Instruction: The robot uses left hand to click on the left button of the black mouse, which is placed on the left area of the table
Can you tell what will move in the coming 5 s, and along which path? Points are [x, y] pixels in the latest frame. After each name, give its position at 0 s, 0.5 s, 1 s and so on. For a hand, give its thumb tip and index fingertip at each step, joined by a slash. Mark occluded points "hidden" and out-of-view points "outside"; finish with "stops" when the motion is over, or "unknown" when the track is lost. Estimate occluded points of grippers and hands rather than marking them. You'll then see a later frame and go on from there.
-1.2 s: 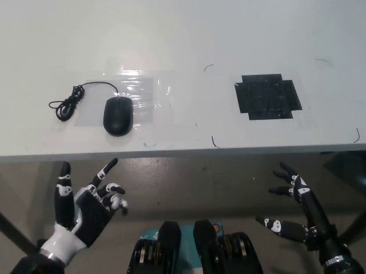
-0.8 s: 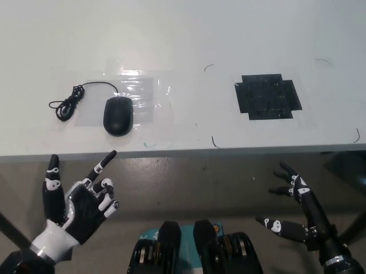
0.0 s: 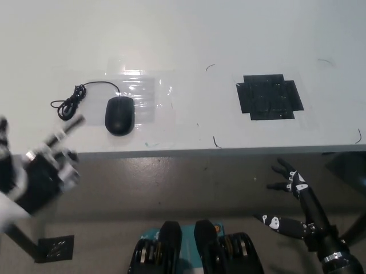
left robot hand: [3, 118]/[82, 118] [44, 28]/[99, 54] [79, 25]/[101, 57] [101, 38]/[90, 67] [100, 33]/[76, 60] [130, 49]/[102, 73] [137, 70]/[109, 93] [136, 75]/[108, 97] [141, 84]/[112, 104] [138, 72]/[112, 93] [130, 21]/[112, 48]
right robot hand: [254, 215]/[278, 160] [256, 221]/[279, 165] [257, 223]/[280, 169] [258, 225]/[280, 170] [259, 228]/[279, 170] [259, 229]/[277, 170] [259, 230]/[276, 171] [258, 231]/[276, 172] [258, 232]/[275, 173] [257, 234]/[274, 175] [258, 238]/[275, 179]

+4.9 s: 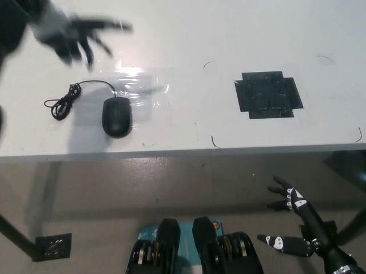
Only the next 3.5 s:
left robot hand: [132, 27]/[112, 55] [125, 43]/[117, 63] [129, 205]/[134, 220] outside [146, 273]/[147, 233] [109, 273]/[122, 206] [106, 273]/[114, 199] [108, 273]/[116, 199]
right robot hand: [258, 237]/[274, 178] [260, 246]/[276, 187] [261, 263]/[277, 206] [256, 269]/[277, 212] [254, 270]/[274, 213] [251, 268]/[270, 209] [250, 263]/[268, 204] [250, 263]/[268, 203]

